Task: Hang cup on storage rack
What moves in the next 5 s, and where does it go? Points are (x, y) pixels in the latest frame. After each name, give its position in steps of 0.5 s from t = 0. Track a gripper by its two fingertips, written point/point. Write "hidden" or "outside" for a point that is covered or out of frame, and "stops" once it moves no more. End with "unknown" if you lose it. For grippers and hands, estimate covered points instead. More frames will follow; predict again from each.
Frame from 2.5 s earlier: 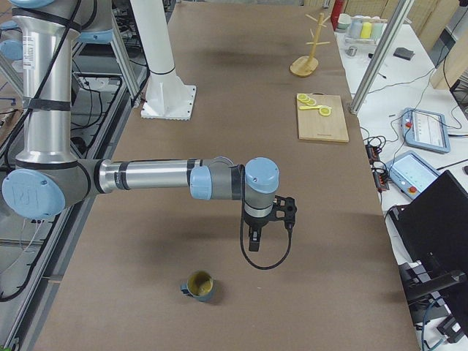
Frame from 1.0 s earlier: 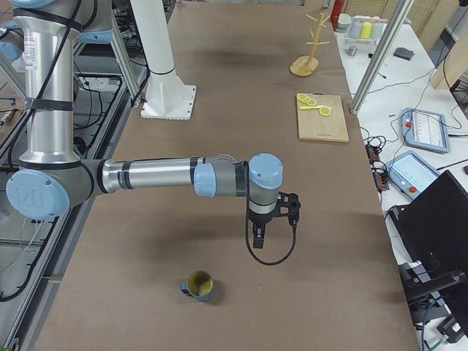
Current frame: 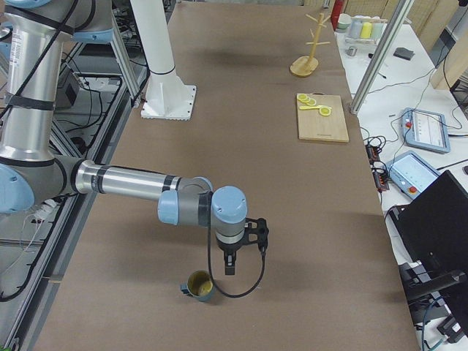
blue cup with yellow interior: (199, 286) (199, 286) (199, 286) (199, 286) (199, 286) (199, 286) (199, 286) (201, 285) hidden hidden (284, 109)
robot's right gripper: (231, 241)/(231, 268) (201, 270)/(201, 300) (200, 280)/(198, 309) (208, 285)/(205, 314) (206, 285)/(203, 315) (205, 285)/(201, 315) (203, 283)/(200, 311) (202, 291)/(200, 301) (220, 278)/(220, 279) (263, 215)/(263, 216) (284, 136)/(283, 137)

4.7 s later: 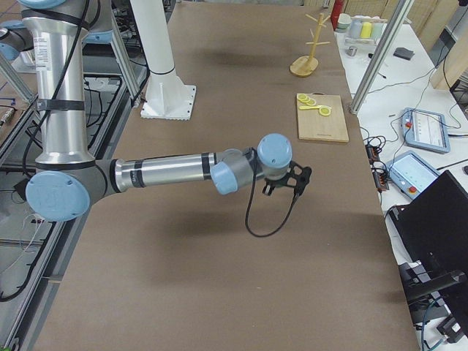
blue cup with yellow interior: hidden (284, 109) (271, 104) (257, 97) stops
robot's left gripper: outside outside outside outside outside outside outside outside (277, 4)/(274, 10) (269, 21)/(266, 24) (263, 50)/(257, 54)
robot's right gripper: (274, 184)/(274, 185) (283, 115)/(282, 115) (261, 97)/(260, 97) (252, 98)/(251, 98) (254, 96)/(253, 97) (252, 98)/(252, 98) (259, 86)/(248, 93) (273, 76)/(259, 86) (287, 87)/(272, 98) (297, 112)/(283, 125) (304, 143)/(293, 159)

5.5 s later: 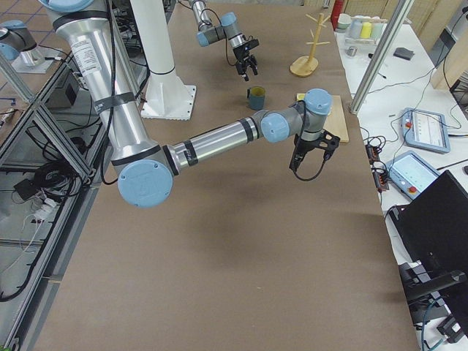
blue cup with yellow interior: (256, 98) (256, 98) (256, 98) (256, 98) (256, 98) (257, 99) (260, 95) (265, 87) (275, 70) (287, 51) (299, 34)
robot's left gripper: (256, 74)/(247, 80) (251, 82)/(242, 88) (249, 86)/(240, 91) (249, 90)/(242, 94) (247, 91)/(245, 92) (249, 90)/(246, 91) (249, 88)/(246, 89) (253, 79)/(252, 80) (262, 63)/(262, 62) (270, 47)/(271, 44) (287, 28)/(288, 25)
robot's right gripper: (304, 153)/(295, 169) (304, 151)/(295, 168) (304, 151)/(295, 168) (304, 150)/(295, 167) (304, 150)/(295, 167) (305, 149)/(295, 166) (305, 149)/(295, 165) (305, 146)/(295, 163) (306, 141)/(297, 159) (307, 136)/(298, 154) (308, 130)/(300, 148)

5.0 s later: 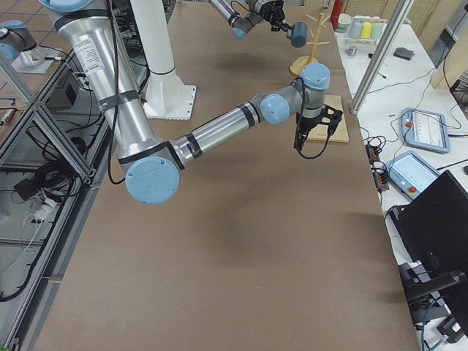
blue cup with yellow interior: (298, 34) (304, 29) (309, 24) (314, 26) (318, 27) (321, 28) (324, 29) stops
robot's left gripper: (286, 29)/(287, 26) (295, 20)/(296, 16) (297, 20)/(298, 16) (302, 22)/(303, 18) (306, 25)/(307, 21) (308, 26)/(309, 22) (313, 24)/(314, 20) stops
robot's right gripper: (308, 131)/(300, 149) (308, 125)/(300, 143) (307, 122)/(299, 141) (306, 123)/(298, 141) (306, 122)/(298, 141) (306, 121)/(298, 139) stops

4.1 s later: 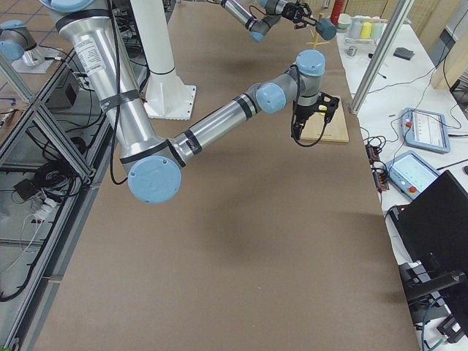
robot's left gripper: (314, 24)/(315, 20) (314, 24)/(315, 20) (314, 24)/(315, 21) (314, 25)/(315, 21) (314, 26)/(315, 22) (314, 26)/(315, 22) (313, 23)/(314, 20) (311, 23)/(313, 19) (310, 24)/(312, 20) (307, 28)/(313, 15) (306, 26)/(314, 9)

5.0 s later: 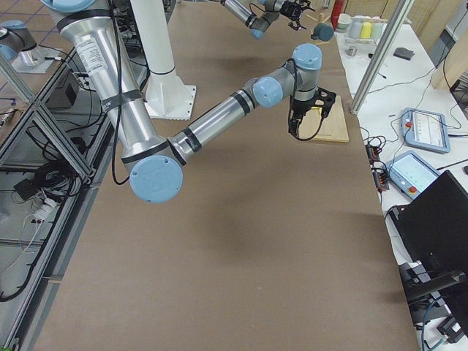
robot's left gripper: (306, 27)/(314, 10) (298, 7)/outside outside outside outside outside outside outside outside stops
robot's right gripper: (302, 116)/(294, 134) (301, 115)/(293, 133) (303, 126)/(295, 144) (303, 154)/(298, 173) (298, 186)/(296, 208) (278, 208)/(276, 232) (257, 223)/(254, 248) (251, 223)/(246, 249) (270, 208)/(266, 233) (280, 196)/(275, 220) (278, 197)/(274, 222)

